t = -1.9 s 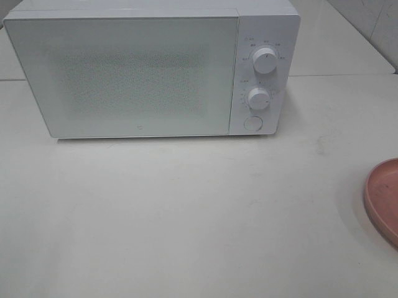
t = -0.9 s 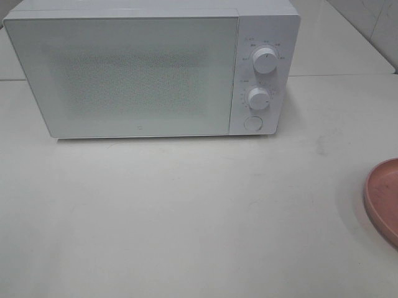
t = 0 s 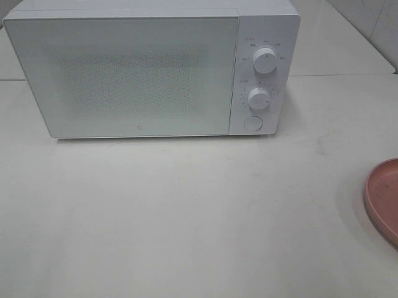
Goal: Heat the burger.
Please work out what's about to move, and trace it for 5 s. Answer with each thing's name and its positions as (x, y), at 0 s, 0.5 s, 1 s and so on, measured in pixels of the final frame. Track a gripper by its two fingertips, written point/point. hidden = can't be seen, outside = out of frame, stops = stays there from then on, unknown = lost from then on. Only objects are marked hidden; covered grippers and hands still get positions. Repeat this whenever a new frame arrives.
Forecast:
black robot gripper: outside outside outside (385, 79)/(390, 77) (354, 94)/(360, 92) (319, 110)/(325, 109) (296, 119)/(302, 117) (298, 116)/(303, 115) (297, 126)/(302, 120) (307, 152)/(306, 147) (294, 156)/(294, 151)

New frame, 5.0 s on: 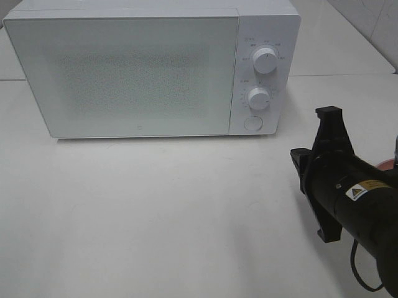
white microwave door: (129, 76) (129, 76) (129, 76) (129, 76) (129, 76) (129, 76) (129, 76) (129, 76) (126, 88) (108, 112) (84, 134)
black robot gripper: (294, 156)/(294, 151) (276, 145)/(275, 140) (264, 137)/(263, 132) (258, 128)/(257, 124) (257, 126)/(257, 122) (256, 125)/(256, 121) (253, 125)/(253, 121) (251, 125)/(251, 121) stops

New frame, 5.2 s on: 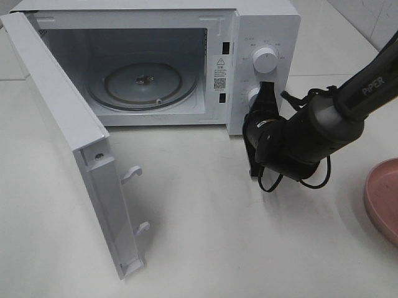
black robot gripper: (250, 123)/(250, 119) (255, 133)/(254, 129) (284, 154)/(297, 147) (313, 174)/(341, 165) (337, 192)/(376, 180) (340, 202)/(383, 188) (340, 212)/(386, 198) (342, 220)/(388, 205) (353, 223)/(388, 210) (372, 221)/(382, 214) (380, 226)/(390, 219)

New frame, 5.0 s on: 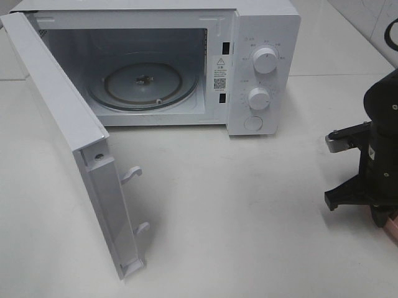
pink plate: (395, 200) hidden hidden hidden (394, 178) (386, 179) (368, 181) (345, 184) (319, 180) (295, 174) (269, 171)
burger: hidden hidden hidden hidden hidden (396, 165) (383, 161) (357, 160) (319, 150) (291, 140) (262, 135)
black robot gripper: (380, 226)/(390, 219) (386, 218)/(393, 212) (393, 217)/(397, 209) (393, 218)/(397, 209) (391, 218)/(396, 207) (388, 213)/(393, 200) (384, 203)/(389, 188) (370, 191)/(375, 176) (343, 181)/(344, 166) (321, 172)/(322, 158) (298, 166)/(300, 152)

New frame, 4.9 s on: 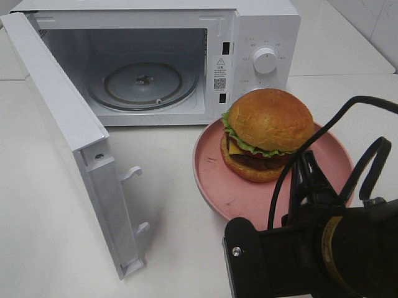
pink plate: (273, 171) (251, 171) (238, 164) (231, 153) (227, 155) (223, 158) (218, 151) (209, 142) (186, 122) (171, 112) (158, 105)
burger: (267, 135) (242, 134) (227, 128) (218, 120) (211, 125) (208, 128) (203, 121) (195, 113) (175, 94) (161, 87) (148, 81)
black robot gripper: (303, 166)/(305, 153) (281, 163)/(282, 150) (269, 153)/(271, 140) (265, 138)/(267, 125) (263, 135)/(265, 122) (262, 134)/(264, 122) (258, 128)/(260, 116) (249, 119)/(250, 108) (220, 98)/(222, 87) (200, 88)/(201, 78) (182, 79)/(184, 70)

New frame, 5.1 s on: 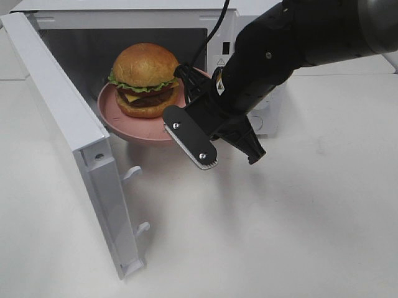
pink plate: (155, 104) (147, 98) (141, 92) (133, 88) (132, 85) (132, 82) stops
burger: (145, 80) (138, 74) (133, 69) (127, 67) (126, 64) (127, 62) stops
black robot gripper: (179, 78)/(181, 68) (169, 73)/(170, 63) (159, 67)/(160, 59) (150, 65)/(151, 57) (147, 64)/(148, 56) (147, 62)/(148, 54) (146, 62)/(147, 53) (159, 72)/(158, 51) (173, 83)/(172, 52) (196, 87)/(195, 48) (220, 85)/(216, 39)

